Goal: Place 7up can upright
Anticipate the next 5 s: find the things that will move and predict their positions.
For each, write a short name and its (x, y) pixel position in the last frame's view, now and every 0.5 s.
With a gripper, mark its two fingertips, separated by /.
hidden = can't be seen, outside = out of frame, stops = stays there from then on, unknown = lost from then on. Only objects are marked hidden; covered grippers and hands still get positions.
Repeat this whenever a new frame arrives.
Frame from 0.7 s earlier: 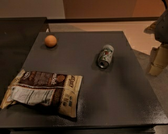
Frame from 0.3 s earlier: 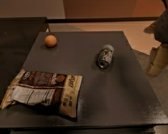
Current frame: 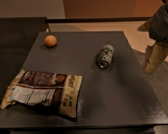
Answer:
silver 7up can: (106, 57) (106, 57) (106, 57) (106, 57) (106, 57) (106, 57) (106, 57) (106, 57) (106, 57) (106, 56) (104, 52)
robot gripper: (138, 29)/(145, 72) (121, 25)/(136, 66) (110, 26)/(132, 63) (103, 30)/(131, 61) (96, 34)/(130, 59) (92, 45)/(129, 63) (88, 52)/(128, 66) (87, 54)/(126, 67) (90, 57)/(119, 66) (94, 60)/(111, 65) (93, 54)/(108, 61)

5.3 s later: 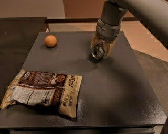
silver 7up can: (103, 48) (99, 42) (99, 41) (100, 44) (100, 47) (99, 48) (98, 49) (98, 51) (98, 52) (99, 54) (99, 55)
robot gripper: (91, 48)/(105, 58) (88, 39)/(98, 51) (88, 37)/(95, 47) (92, 37)/(96, 48) (96, 38)/(96, 48) (96, 38)/(96, 48) (96, 39)/(96, 50) (96, 40)/(96, 51) (97, 42)/(97, 52) (98, 43)/(98, 54) (98, 44)/(98, 55)

